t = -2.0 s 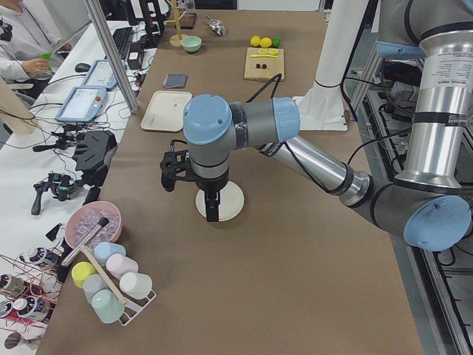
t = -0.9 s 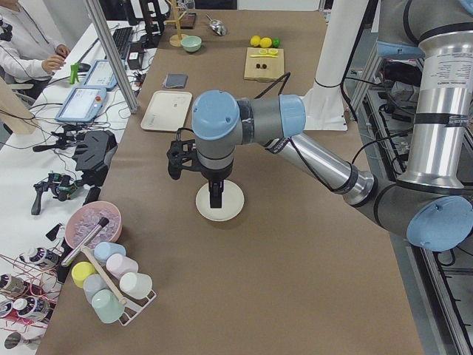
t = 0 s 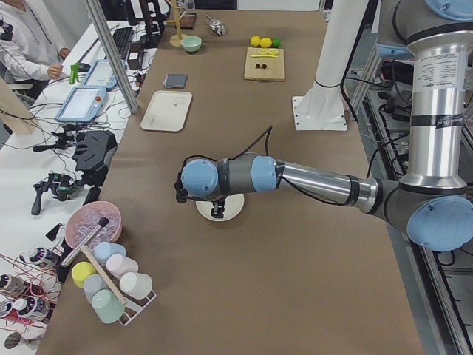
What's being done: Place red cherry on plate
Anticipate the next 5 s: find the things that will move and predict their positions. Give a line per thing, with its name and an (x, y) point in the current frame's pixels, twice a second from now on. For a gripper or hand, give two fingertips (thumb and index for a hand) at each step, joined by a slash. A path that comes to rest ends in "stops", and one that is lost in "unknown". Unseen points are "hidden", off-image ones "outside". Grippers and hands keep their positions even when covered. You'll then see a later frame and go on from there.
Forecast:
hand on the left: (60, 65)/(63, 68) (56, 67)/(58, 70) (43, 83)/(43, 87) (31, 99)/(28, 103) stops
hand on the right: (62, 53)/(66, 58) (62, 53)/(66, 58) (62, 53)/(65, 58) (61, 53)/(65, 58) (61, 53)/(65, 58) (61, 52)/(65, 58) (62, 52)/(66, 57) (63, 51)/(67, 56) (55, 42)/(57, 46) (40, 27)/(39, 27) (25, 11)/(21, 9)
robot's left gripper: (221, 209)/(223, 183) (214, 226)/(216, 200) (208, 235)/(211, 211) (205, 228)/(207, 206) (209, 219)/(211, 198) (214, 217)/(216, 197) (226, 224)/(228, 203) (229, 231)/(232, 211) (228, 228)/(230, 215) (228, 223)/(228, 220) (226, 222)/(226, 221)

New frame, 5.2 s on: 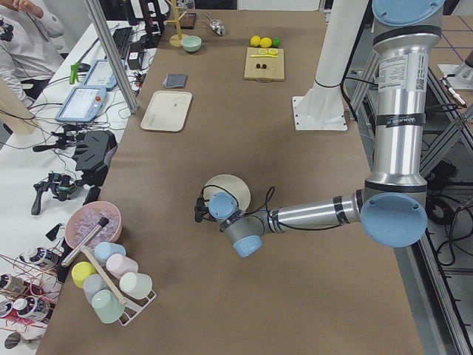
round cream plate: (227, 195) (224, 163) (221, 132) (224, 119) (228, 113) (232, 111) (235, 112) (238, 113) stops
hand on the right: (20, 5)/(15, 2) (22, 5)/(17, 2) (23, 5)/(19, 2) (24, 5)/(19, 1) (24, 5)/(20, 1) (25, 6)/(21, 2) (28, 7)/(24, 2) (31, 8)/(26, 3) (37, 17)/(34, 13) (47, 31)/(47, 31) (57, 45)/(60, 50)
robot's left gripper: (226, 218)/(226, 217) (223, 188)/(223, 187) (219, 152)/(219, 151) (220, 134)/(220, 134) (226, 126)/(226, 126) (239, 122)/(239, 121) (243, 124)/(243, 123) (241, 128)/(241, 126) (233, 125)/(233, 113) (233, 110)/(230, 94) (233, 105)/(229, 89)

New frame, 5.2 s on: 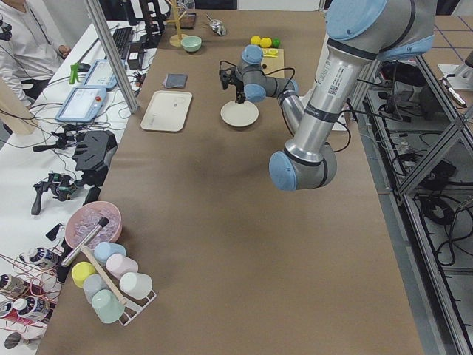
robot's left gripper: (236, 103)/(232, 87) (242, 98)/(235, 83) (242, 95)/(237, 87) (225, 118)/(221, 101) (215, 147)/(214, 127) (204, 171)/(205, 150) (195, 191)/(197, 168) (191, 192)/(193, 169) (189, 194)/(191, 171) (189, 193)/(190, 170) (186, 189)/(188, 167)
robot's right gripper: outside outside outside outside outside outside outside (244, 5)/outside (248, 27)/(247, 20) (259, 52)/(258, 44) (262, 66)/(260, 58)

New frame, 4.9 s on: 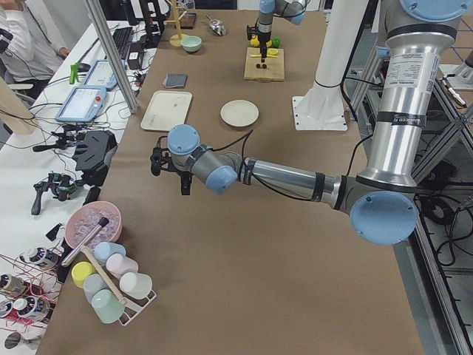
pair of dark red cherries: (261, 66) (261, 66) (261, 66) (261, 66) (260, 63) (256, 52) (250, 40) (246, 42) (245, 67) (244, 92) (241, 103)
hand on the right: (61, 53)/(64, 58) (61, 53)/(64, 58) (61, 53)/(64, 58) (61, 53)/(64, 58) (60, 53)/(64, 58) (60, 53)/(64, 58) (60, 53)/(64, 58) (61, 53)/(64, 58) (61, 53)/(64, 58) (61, 53)/(64, 58) (62, 38)/(66, 41)
robot's right gripper: (262, 63)/(261, 55) (262, 69)/(261, 61) (263, 71)/(262, 63) (263, 70)/(263, 68) (262, 66)/(262, 64) (260, 49)/(260, 48) (252, 31)/(252, 30) (246, 41)/(246, 39) (250, 69)/(250, 67) (245, 94)/(246, 91) (238, 108)/(238, 105)

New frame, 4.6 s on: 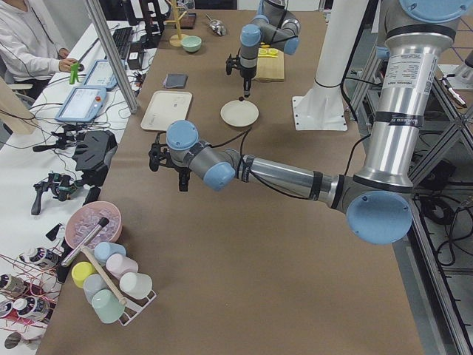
pair of dark red cherries: (244, 97) (241, 105) (239, 110) stops
hand on the right: (61, 53)/(64, 58) (62, 34)/(66, 37) (72, 23)/(78, 23) (107, 29)/(114, 28) (106, 37)/(113, 37) (78, 46)/(84, 49) (58, 53)/(63, 58) (63, 52)/(67, 57) stops
robot's left gripper: (184, 186)/(186, 164) (186, 184)/(187, 161) (187, 181)/(188, 159) (187, 181)/(188, 158) (188, 180)/(189, 158) (193, 188)/(196, 165) (199, 192)/(203, 170) (202, 188)/(207, 165) (204, 180)/(209, 158) (210, 169)/(212, 147) (215, 158)/(217, 136)
robot's right gripper: (244, 97)/(244, 95) (238, 108)/(238, 106) (240, 112)/(240, 109) (241, 114)/(242, 104) (235, 82)/(236, 72) (228, 34)/(228, 25) (228, 9)/(226, 1) outside outside outside outside

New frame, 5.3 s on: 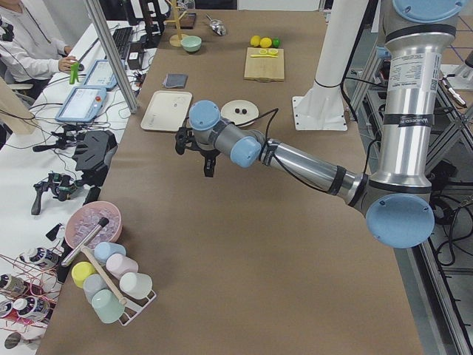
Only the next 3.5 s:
robot's left gripper: (211, 173)/(214, 151) (199, 202)/(203, 180) (190, 216)/(194, 193) (188, 226)/(191, 203) (186, 227)/(190, 204) (186, 246)/(189, 221) (191, 256)/(193, 230) (190, 256)/(193, 231)
robot's right gripper: outside outside outside (243, 2)/outside (240, 7)/(237, 2) stops

